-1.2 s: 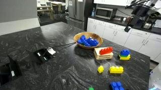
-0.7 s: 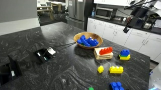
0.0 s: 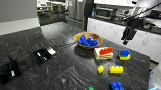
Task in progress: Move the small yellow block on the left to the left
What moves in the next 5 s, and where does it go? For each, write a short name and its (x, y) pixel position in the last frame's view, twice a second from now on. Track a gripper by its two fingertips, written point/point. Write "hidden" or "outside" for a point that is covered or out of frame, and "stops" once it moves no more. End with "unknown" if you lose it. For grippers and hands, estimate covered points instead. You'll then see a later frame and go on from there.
small yellow block: (101, 69) (101, 69) (101, 69) (101, 69) (101, 69) (101, 69) (101, 69) (101, 69) (100, 70) (99, 70) (95, 72)
gripper: (122, 39)/(124, 43) (118, 47)/(121, 53) (118, 47)/(121, 54) (113, 56)/(118, 66) (112, 57)/(116, 67) (108, 64)/(112, 74) (102, 65)/(105, 75) (100, 65)/(103, 74) (100, 67)/(102, 72) (100, 68)/(101, 72) (97, 67)/(99, 71)

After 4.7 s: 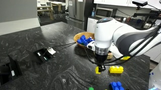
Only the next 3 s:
small yellow block: (98, 70) (92, 73) (85, 76) (80, 80) (79, 82) stops
gripper: (98, 68)/(100, 71) (95, 68)/(97, 73) (83, 68)/(85, 72) (80, 77)/(82, 82) (77, 80)/(81, 84) (73, 72)/(81, 79) (73, 70)/(82, 78)

